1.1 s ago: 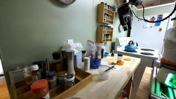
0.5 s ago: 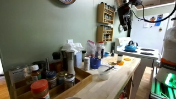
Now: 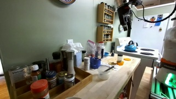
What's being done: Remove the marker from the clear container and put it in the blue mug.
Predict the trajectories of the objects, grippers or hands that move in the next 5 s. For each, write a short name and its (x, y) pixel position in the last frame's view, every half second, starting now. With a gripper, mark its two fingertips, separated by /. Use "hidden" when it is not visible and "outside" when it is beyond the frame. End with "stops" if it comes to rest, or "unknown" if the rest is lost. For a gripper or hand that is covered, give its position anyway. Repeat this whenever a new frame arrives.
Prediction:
black marker: (107, 70) (107, 70) (107, 70) (107, 70) (107, 70) (107, 70) (107, 70) (106, 70) (106, 60) (100, 54) (99, 55)
gripper: (130, 30)/(126, 31) (124, 41)/(121, 43) (119, 45)/(116, 47) (111, 57)/(106, 59) (111, 60)/(106, 62) (113, 63)/(108, 66) (113, 67)/(111, 69) (112, 68)/(111, 69) (112, 58)/(111, 58) (107, 51)/(106, 51) (105, 53)/(104, 53)

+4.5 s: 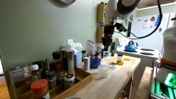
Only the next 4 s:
black marker: (100, 53) (99, 55) (98, 57) (98, 58) (98, 57) (99, 56) (99, 58) stops
gripper: (106, 51)/(105, 51) (105, 53)/(104, 53) (103, 54)/(103, 54) (101, 53)/(101, 53) (103, 52)/(102, 52) (104, 53)/(103, 53) (102, 56)/(101, 56) (100, 58)/(100, 58) (101, 55)/(96, 57)

